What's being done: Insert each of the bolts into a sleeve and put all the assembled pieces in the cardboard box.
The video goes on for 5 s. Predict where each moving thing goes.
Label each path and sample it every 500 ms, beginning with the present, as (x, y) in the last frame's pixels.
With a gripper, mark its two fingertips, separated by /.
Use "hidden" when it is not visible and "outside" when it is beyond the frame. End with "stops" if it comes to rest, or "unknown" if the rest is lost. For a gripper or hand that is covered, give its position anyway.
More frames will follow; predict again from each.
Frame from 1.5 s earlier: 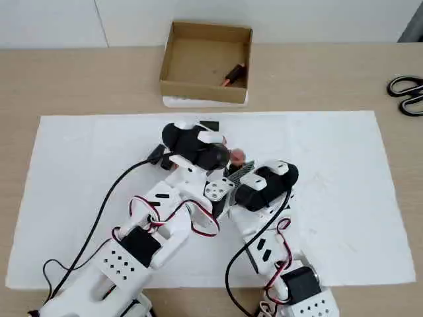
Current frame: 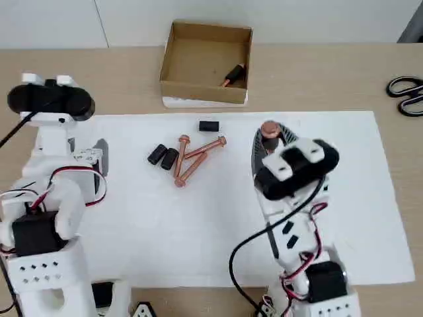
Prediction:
left gripper: (72, 139)/(102, 139) (68, 156)/(97, 155) (65, 173)/(93, 171) (63, 184)/(91, 182) (65, 186)/(92, 184) (65, 187)/(93, 186) (67, 191)/(94, 189) stops
right gripper: (260, 131)/(279, 125) (247, 102)/(264, 97) (233, 72)/(249, 68) (223, 54)/(243, 47) (207, 54)/(235, 42) (187, 76)/(216, 68) (189, 103)/(217, 98) (193, 116)/(216, 107) (197, 126)/(214, 113) (202, 137)/(213, 119) (202, 137)/(213, 119)

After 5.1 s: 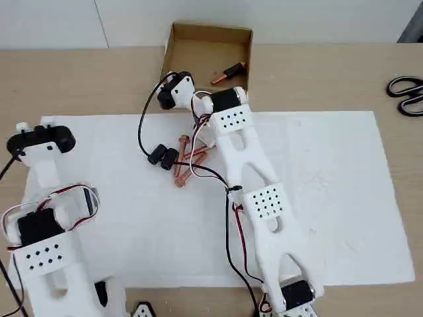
black sleeve: hidden hidden hidden hidden hidden (232, 154) (244, 168) (248, 175) (248, 176) (249, 175) (251, 176)
right gripper: (202, 137)/(213, 119) (203, 139)/(211, 123) (204, 141)/(209, 127) (204, 133)/(210, 120) (214, 143)/(220, 132) (224, 156)/(233, 147) (231, 168)/(246, 162) (235, 171)/(251, 167) (235, 172)/(251, 168) (238, 175)/(253, 170) (243, 178)/(256, 172)

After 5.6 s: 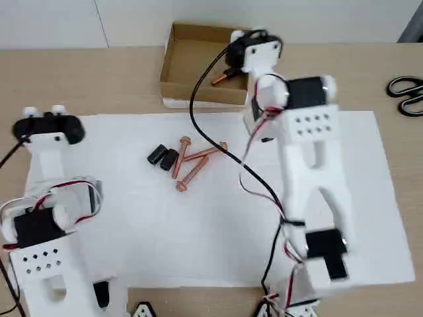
black sleeve: (266, 135) (325, 149) (327, 162) (328, 160) stops
copper bolt: (192, 174) (192, 174) (192, 174) (192, 174) (193, 174) (197, 175) (211, 175) (206, 182) (201, 189) (198, 193) (198, 193)
left gripper: (71, 184)/(99, 181) (115, 162)/(143, 165) (171, 170)/(190, 178) (175, 176)/(194, 184) (180, 180)/(196, 187) (186, 179)/(196, 187) (199, 177)/(207, 186) (192, 181)/(197, 190) (184, 184)/(186, 194) (178, 182)/(188, 186) (178, 172)/(212, 166)
right gripper: (258, 142)/(274, 139) (317, 152)/(334, 152) (319, 164)/(336, 164) (320, 162)/(337, 162) stops

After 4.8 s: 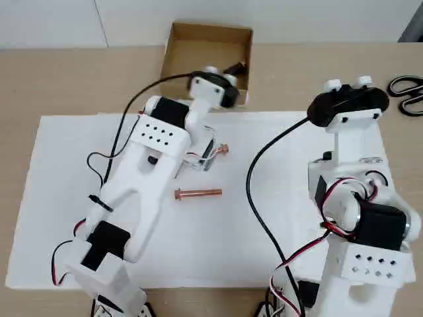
copper bolt: (198, 193) (198, 193) (198, 193) (199, 195) (199, 197) (198, 201) (195, 204) (192, 200) (188, 190) (187, 201) (188, 203)
left gripper: (176, 175)/(200, 171) (179, 187)/(216, 174) (180, 199)/(219, 181) (180, 201)/(215, 186) (181, 202)/(208, 192) (184, 201)/(200, 196) (186, 199)/(195, 197) (187, 194)/(196, 193) (185, 183)/(195, 187) (184, 198)/(195, 204) (184, 195)/(198, 205)

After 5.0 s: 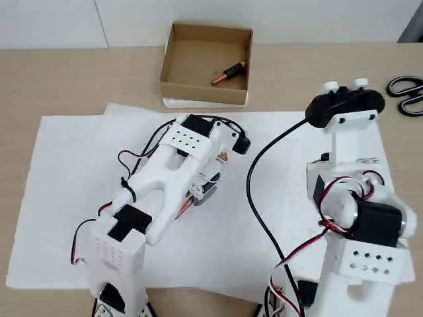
black sleeve: (326, 160) (326, 160) (325, 162) (324, 164) (324, 164) hidden hidden hidden (248, 175) (240, 176) (238, 177)
copper bolt: (188, 203) (188, 203) (189, 203) (189, 203) (192, 189) (182, 155) (166, 119) (165, 115) (190, 115) (222, 125) (230, 136)
left gripper: (184, 195)/(198, 205) (186, 193)/(200, 203) (188, 193)/(201, 202) (189, 194)/(201, 202) (190, 184)/(201, 191) (179, 152)/(190, 157) (160, 117)/(174, 119) (158, 116)/(173, 116) (184, 116)/(199, 116) (217, 123)/(230, 125) (224, 134)/(237, 136)
right gripper: (318, 162)/(335, 162) (318, 162)/(335, 162) (317, 164)/(334, 164) (316, 165)/(333, 165) (316, 165)/(333, 165) (309, 168)/(327, 167) (292, 174)/(311, 173) (255, 182)/(272, 178) (239, 172)/(256, 168) (231, 173)/(248, 169) (230, 175)/(246, 170)

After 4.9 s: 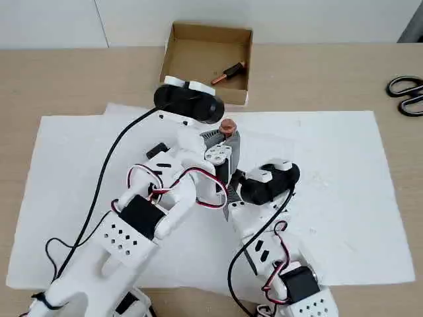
black sleeve: (239, 177) (238, 178) (238, 178) (238, 178) hidden (237, 177) (236, 179) (264, 159) (273, 78) hidden hidden
copper bolt: (227, 133) (235, 143) (235, 144) (235, 147) (235, 153) (236, 162) (235, 173) (264, 157) (273, 75) hidden hidden
left gripper: (221, 131)/(234, 133) (231, 140)/(243, 142) (231, 141)/(243, 143) (230, 144)/(243, 147) (229, 150)/(243, 154) (227, 158)/(243, 168) (210, 163)/(229, 180) (133, 151)/(169, 161) (89, 144)/(134, 148) (90, 146)/(135, 150) (92, 149)/(136, 153)
right gripper: (230, 175)/(247, 170) (229, 176)/(246, 170) (229, 176)/(246, 170) (229, 176)/(246, 170) (229, 176)/(245, 170) (229, 176)/(245, 170) (227, 177)/(244, 171) (254, 155)/(272, 150) (265, 77)/(282, 73) (249, 44)/(265, 39) (233, 58)/(249, 54)

